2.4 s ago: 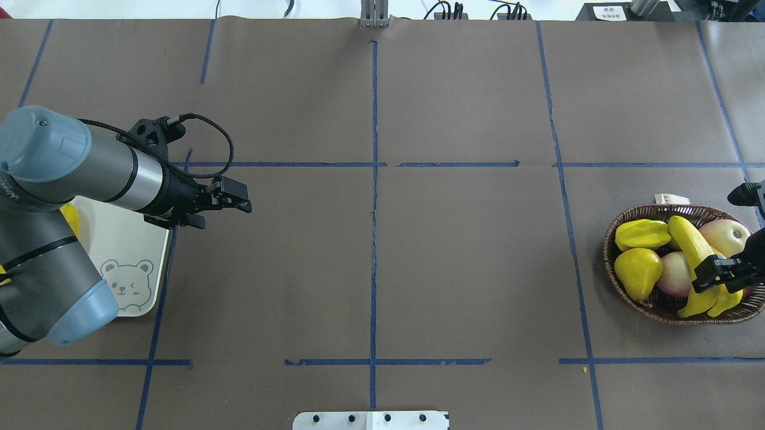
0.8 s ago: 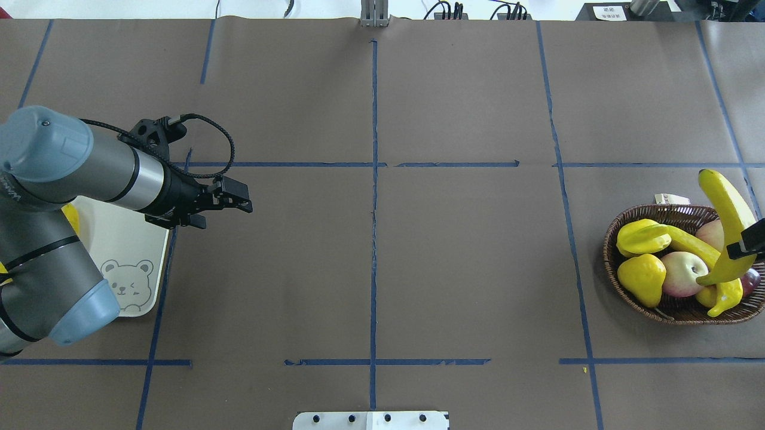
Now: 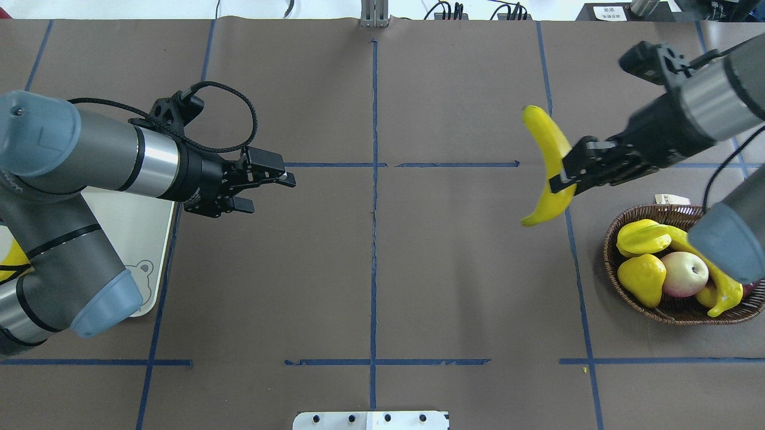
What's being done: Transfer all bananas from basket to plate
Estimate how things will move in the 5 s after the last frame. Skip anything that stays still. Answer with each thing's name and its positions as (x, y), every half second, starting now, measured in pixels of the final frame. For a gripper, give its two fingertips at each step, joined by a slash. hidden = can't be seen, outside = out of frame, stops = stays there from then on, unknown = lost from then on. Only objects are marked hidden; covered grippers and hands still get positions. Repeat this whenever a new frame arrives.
yellow banana: (549, 166) (446, 188) (398, 212) (370, 227) (362, 237) (359, 238) (356, 236) (352, 234) (254, 235) (157, 236) (99, 240)
robot's left gripper: (253, 206)/(291, 182) (285, 189)/(319, 157) (304, 181)/(337, 143) (324, 191)/(359, 154) (348, 219)/(385, 185) (365, 222)/(387, 202) (369, 216)/(383, 204) (358, 207)/(371, 195) (280, 197)/(293, 187) (165, 221)/(180, 215) (103, 226)/(119, 222)
robot's right gripper: (551, 189)/(567, 191) (444, 212)/(462, 215) (392, 244)/(412, 244) (362, 261)/(383, 261) (353, 266)/(374, 265) (351, 267)/(373, 266) (343, 267)/(378, 268) (337, 263)/(394, 265) (357, 235)/(412, 241) (375, 223)/(429, 231) (376, 221)/(430, 229)

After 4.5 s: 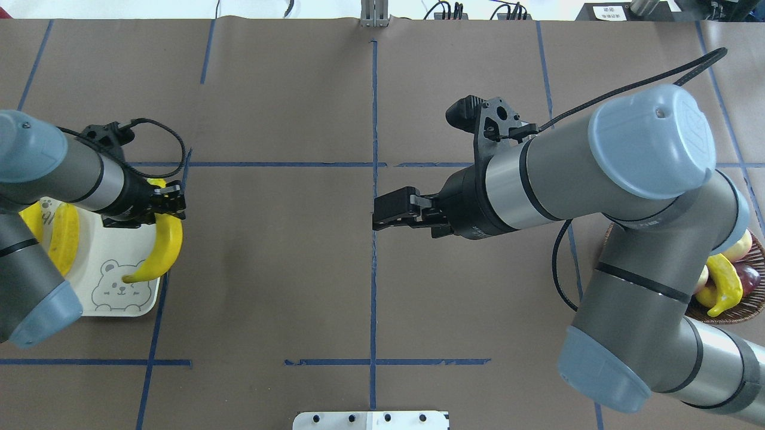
yellow banana: (161, 235) (100, 240) stops
robot's left gripper: (171, 219)/(186, 213) (105, 226)/(121, 222) (85, 225)/(109, 220) (79, 220)/(128, 213) (113, 205)/(160, 193) (138, 195)/(184, 178) (147, 194)/(192, 175) (156, 199)/(200, 181) stops
robot's right gripper: (375, 224)/(429, 231) (376, 221)/(430, 229) (376, 221)/(430, 229) (403, 217)/(455, 225) (536, 226)/(585, 236) (651, 232)/(697, 238) (707, 240)/(746, 251) (722, 252)/(763, 264) (709, 271)/(751, 281) (708, 276)/(750, 286) (709, 280)/(749, 289)

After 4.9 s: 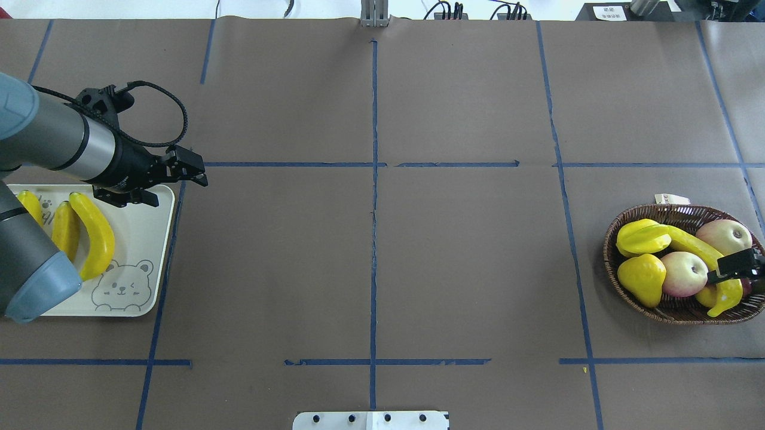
yellow banana: (710, 265) (710, 266) (710, 262) (721, 222) (673, 177) (514, 159) (416, 184) (373, 200) (363, 207) (362, 209) (361, 214)
robot's left gripper: (159, 200)/(204, 182) (159, 200)/(204, 182) (159, 201)/(204, 183) (161, 199)/(206, 181) (179, 193)/(223, 174) (221, 188)/(264, 161) (256, 194)/(297, 161) (296, 204)/(336, 171) (321, 202)/(360, 167) (335, 207)/(372, 175) (351, 206)/(374, 186)
robot's right gripper: (709, 279)/(750, 288) (714, 284)/(734, 289) (715, 282)/(733, 286) (742, 248)/(759, 254) (676, 197)/(692, 200) (515, 181)/(533, 185) (412, 210)/(435, 213) (369, 229)/(393, 231) (363, 237)/(387, 238) stops

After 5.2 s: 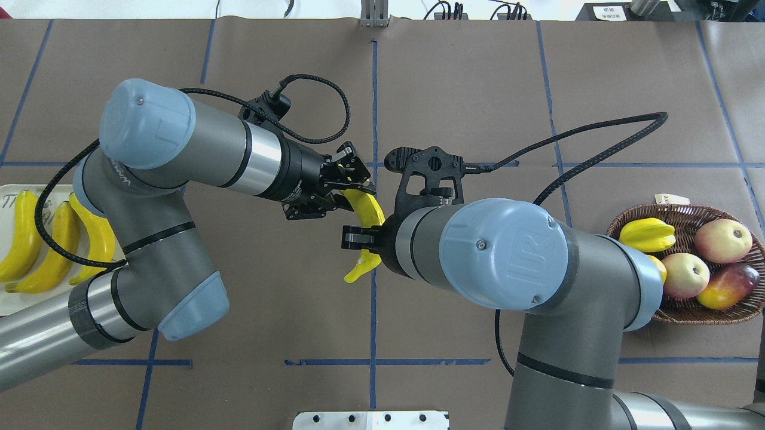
yellow banana: (360, 216) (343, 217) (304, 219) (248, 220) (172, 222) (134, 228) (129, 239) (122, 240) stops
robot's left gripper: (354, 204)/(372, 190) (353, 205)/(371, 191) (316, 203)/(332, 190) (231, 204)/(250, 195) (156, 206)/(177, 201) (123, 217)/(144, 213) (115, 223)/(140, 219) (106, 219)/(155, 210) (72, 180)/(124, 179) outside outside
robot's right gripper: (361, 238)/(387, 240) (349, 239)/(407, 243) (362, 240)/(421, 244) (371, 240)/(429, 244) (376, 240)/(434, 244) (379, 240)/(437, 244) (379, 241)/(437, 245) (391, 233)/(448, 237) (496, 180)/(552, 177) (638, 127)/(690, 118) outside

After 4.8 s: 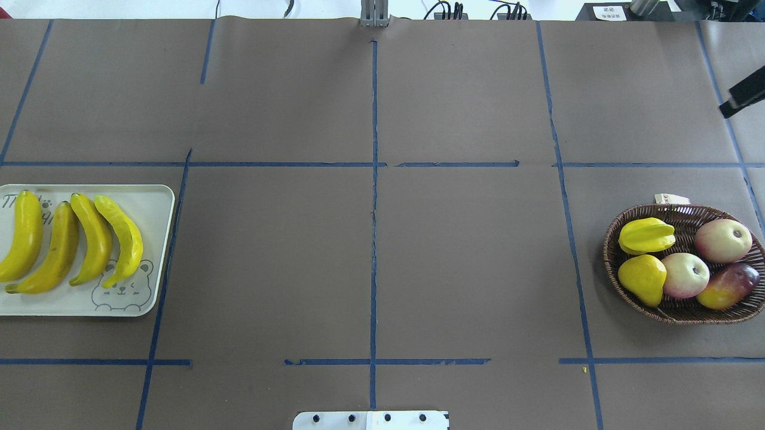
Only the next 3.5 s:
robot's right gripper: (724, 116)/outside outside outside outside outside outside stops

